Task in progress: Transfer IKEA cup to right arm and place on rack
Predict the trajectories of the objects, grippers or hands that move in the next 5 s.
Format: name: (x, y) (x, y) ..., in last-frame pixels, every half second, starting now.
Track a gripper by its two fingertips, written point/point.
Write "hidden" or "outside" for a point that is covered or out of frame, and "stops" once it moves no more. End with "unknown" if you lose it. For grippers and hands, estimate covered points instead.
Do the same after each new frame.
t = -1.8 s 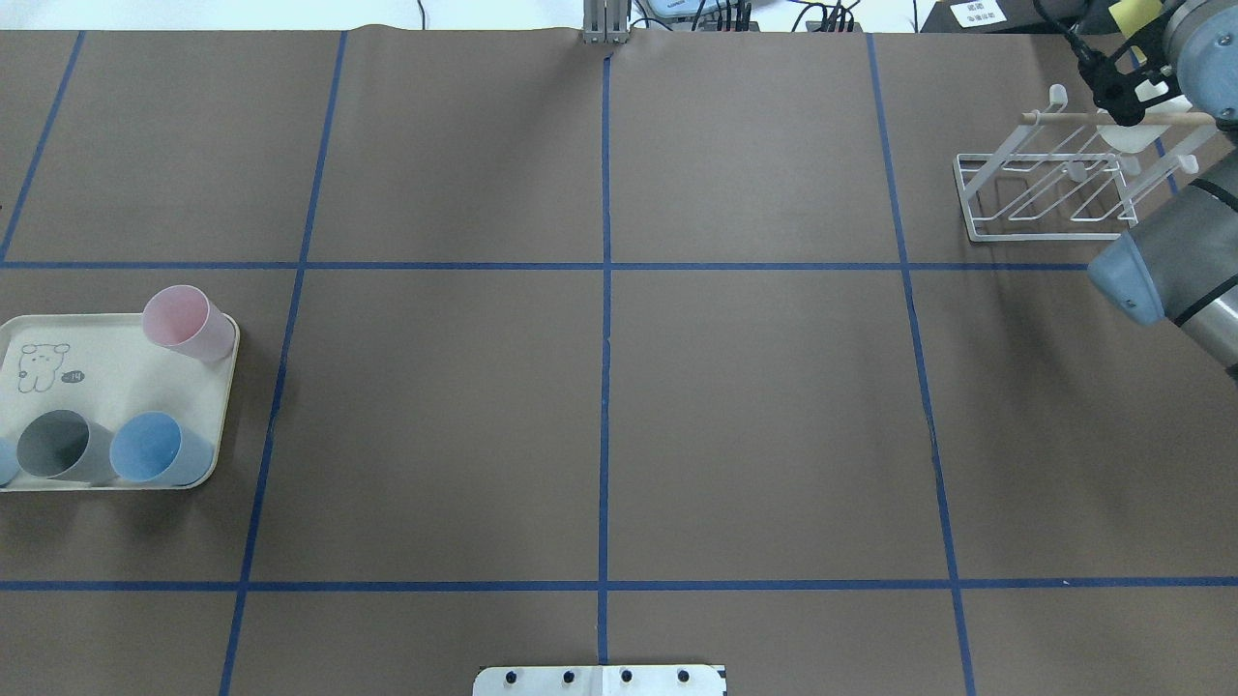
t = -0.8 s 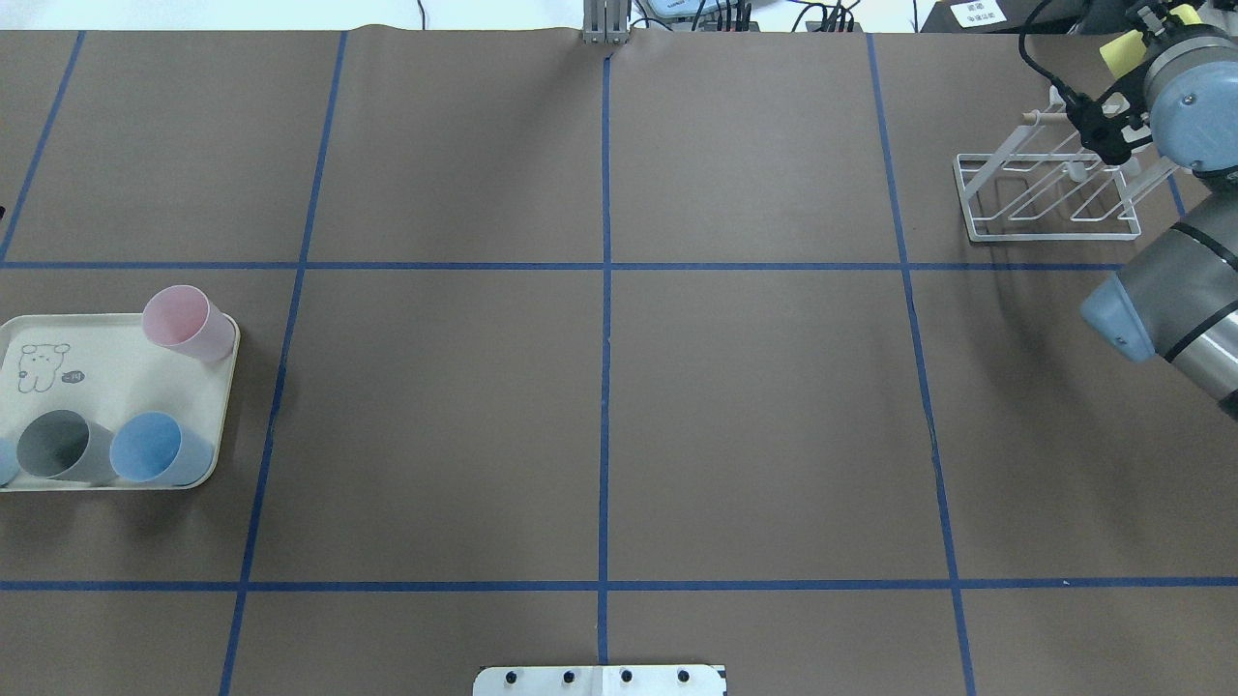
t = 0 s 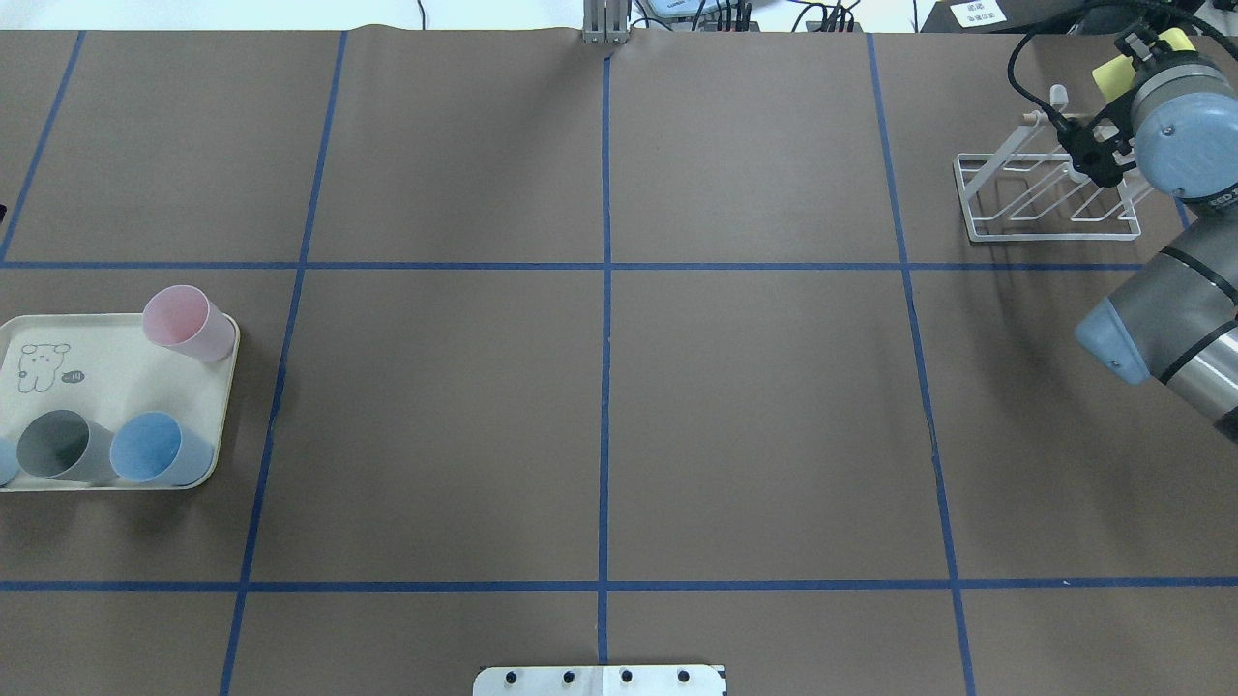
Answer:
yellow cup: (1134, 70) (1105, 92) (1095, 112) (1095, 118) (1095, 118) hidden (1095, 118) hidden hidden hidden hidden
robot's left gripper: outside outside outside outside outside outside outside/(79, 242) (51, 267)/(127, 276) (96, 289)/(157, 298) (129, 304)/(162, 309) (139, 314)/(161, 318)
robot's right gripper: (1182, 76)/(1147, 37) (1167, 82)/(1127, 41) (1169, 86)/(1118, 34) (1148, 58)/outside (1099, 90)/(1108, 2) (992, 148)/(1050, 73) (918, 201)/(978, 145) (843, 210)/(907, 156) (827, 222)/(890, 167) stops

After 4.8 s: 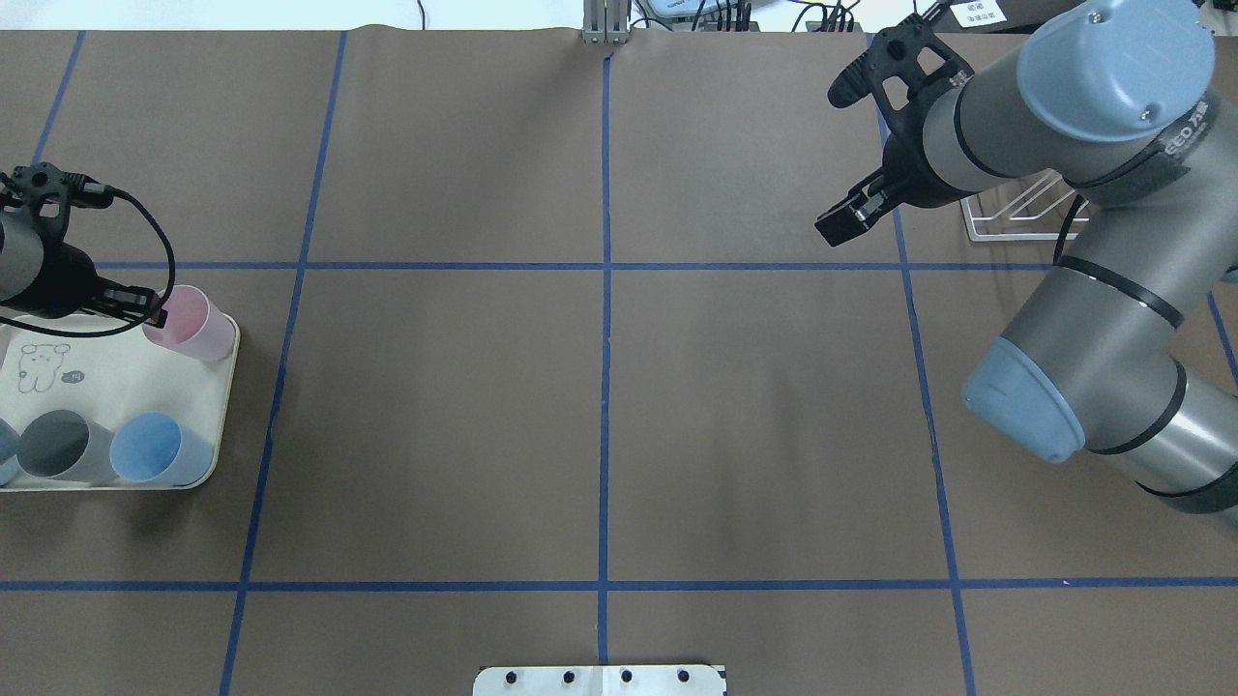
pink cup: (188, 323) (190, 324) (190, 321) (180, 274) (243, 232) (350, 189) (434, 217) (473, 233) (502, 245) (513, 250) (524, 255)
robot's left gripper: (136, 313)/(163, 316) (147, 317)/(154, 318) (150, 310)/(151, 310) (122, 265)/(124, 265) (190, 240)/(192, 239) (307, 210)/(308, 208) (383, 245)/(384, 243) (420, 254)/(421, 252) (455, 269)/(457, 267) (468, 280)/(469, 278) (474, 277)/(475, 275)
robot's right gripper: (827, 225)/(890, 170) (827, 226)/(890, 171) (810, 229)/(871, 173) (755, 230)/(808, 170) (670, 251)/(719, 186) (588, 286)/(638, 215) (555, 321)/(603, 243) (541, 327)/(587, 243) (527, 330)/(572, 243) stops

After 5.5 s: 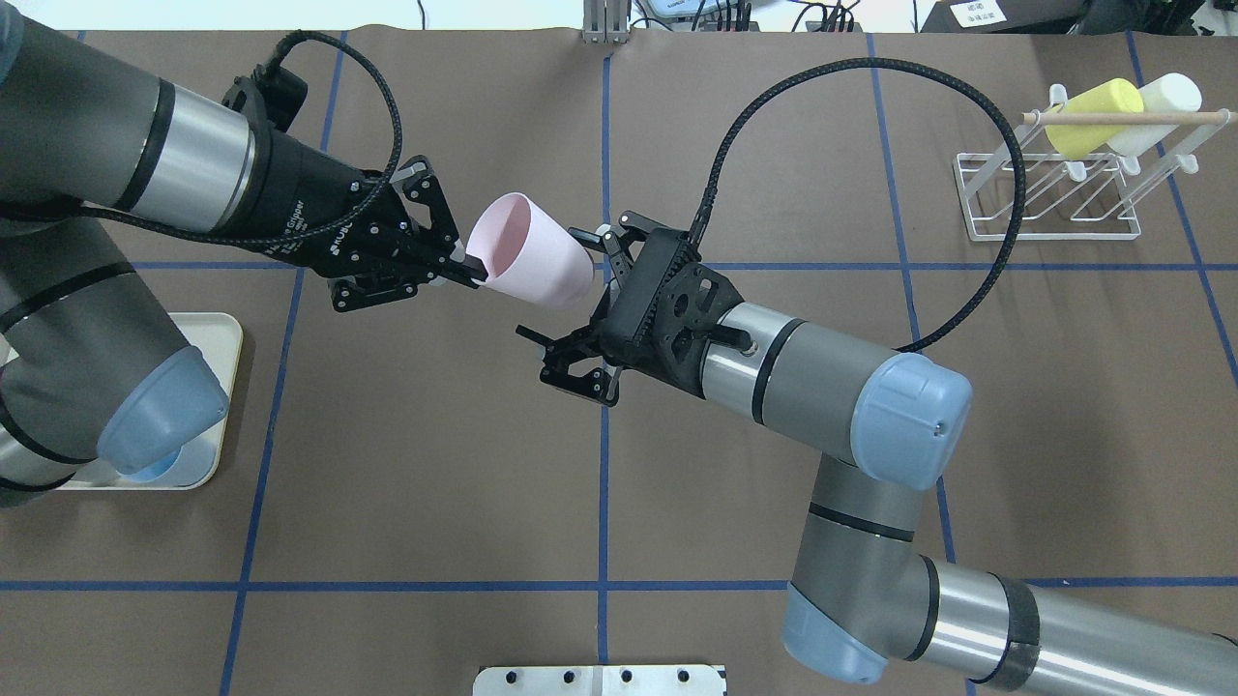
pink cup: (530, 251) (530, 254) (531, 258) (560, 233) (649, 168) (803, 86) (886, 46) hidden hidden hidden hidden
robot's left gripper: (480, 273)/(481, 271) (480, 273)/(482, 271) (479, 279)/(497, 257) (418, 286)/(479, 213) (310, 272)/(378, 231) (217, 264)/(289, 245) (205, 266)/(277, 249) stops
robot's right gripper: (523, 329)/(569, 240) (524, 321)/(565, 241) (524, 310)/(557, 246) (547, 289)/(580, 226) (655, 221)/(690, 162) (803, 137)/(834, 72) (965, 50)/outside outside outside (1151, 28)/outside (1134, 54)/(1099, 11)

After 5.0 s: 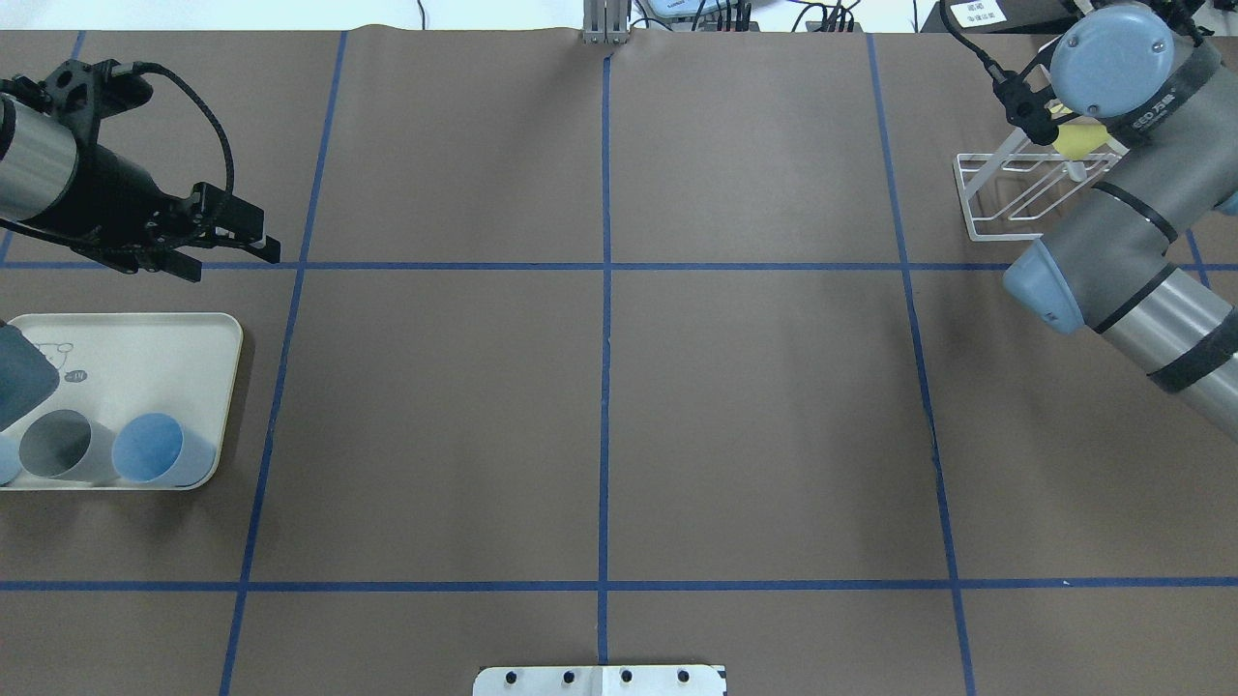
robot's left gripper: (202, 270)/(274, 253) (202, 270)/(274, 253) (202, 270)/(274, 253) (202, 269)/(274, 253) (197, 269)/(269, 252) (96, 265)/(170, 259) outside/(66, 306) outside outside outside outside
robot's right gripper: (1135, 53)/(1100, 10) (1126, 68)/(1090, 27) (1119, 73)/(1080, 30) (1115, 71)/(1067, 13) (1087, 50)/outside (1010, 91)/(1026, 2) (873, 158)/(934, 92) (763, 208)/(830, 157) (741, 219)/(808, 169) stops

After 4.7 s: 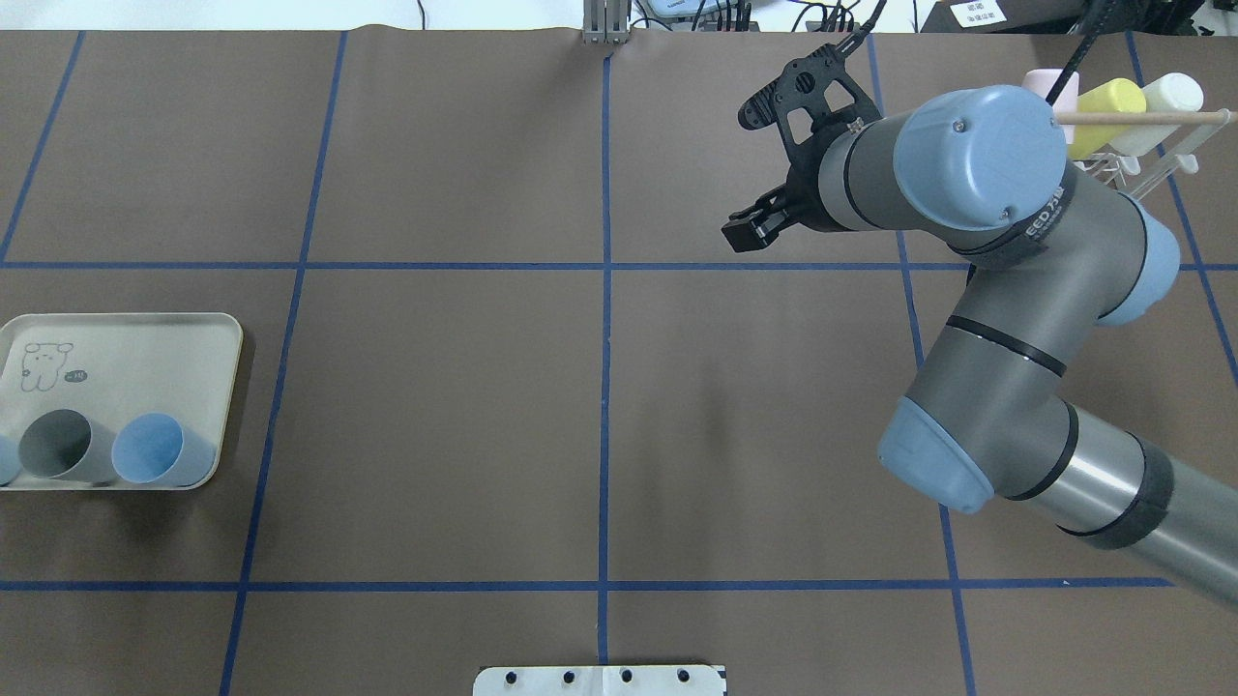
light blue cup: (0, 458) (0, 458) (0, 458) (1, 459) (0, 428) (10, 287) (64, 134) (207, 82) (308, 139) (368, 181) (400, 203)
robot's left gripper: outside outside outside outside outside outside outside (146, 98)/(147, 96) (258, 154)/(259, 152) (308, 193)/(309, 192) (348, 213)/(349, 212)
robot's right gripper: (739, 224)/(805, 174) (741, 226)/(807, 176) (742, 227)/(808, 177) (741, 227)/(807, 177) (726, 229)/(791, 178) (645, 233)/(708, 176) (572, 245)/(638, 185) (503, 264)/(569, 194) (451, 296)/(515, 218) (441, 300)/(504, 219) (433, 298)/(495, 215)

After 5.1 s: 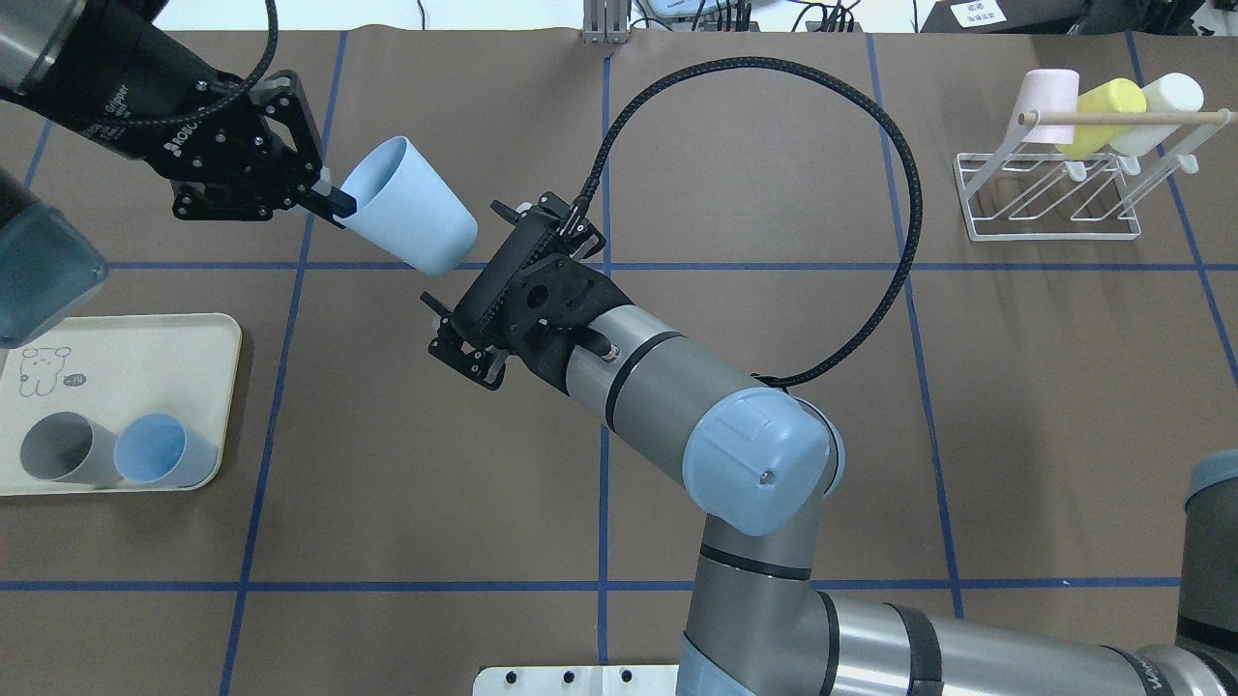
light blue cup: (406, 207) (423, 214) (439, 221) (440, 220) (473, 177) (592, 111) hidden hidden hidden hidden hidden
robot's left gripper: (351, 215)/(353, 214) (377, 227)/(379, 226) (389, 227)/(390, 226) (385, 230)/(412, 207) (327, 221)/(401, 160) (210, 210)/(278, 172) (69, 203)/(144, 200) outside/(52, 217) stops
robot's right gripper: (432, 298)/(494, 215) (426, 295)/(487, 210) (429, 288)/(486, 207) (435, 275)/(479, 212) (471, 236)/(514, 176) (590, 163)/(630, 107) (759, 111)/(792, 51) (1012, 115)/(1028, 48) (1236, 139)/(1232, 73) outside outside

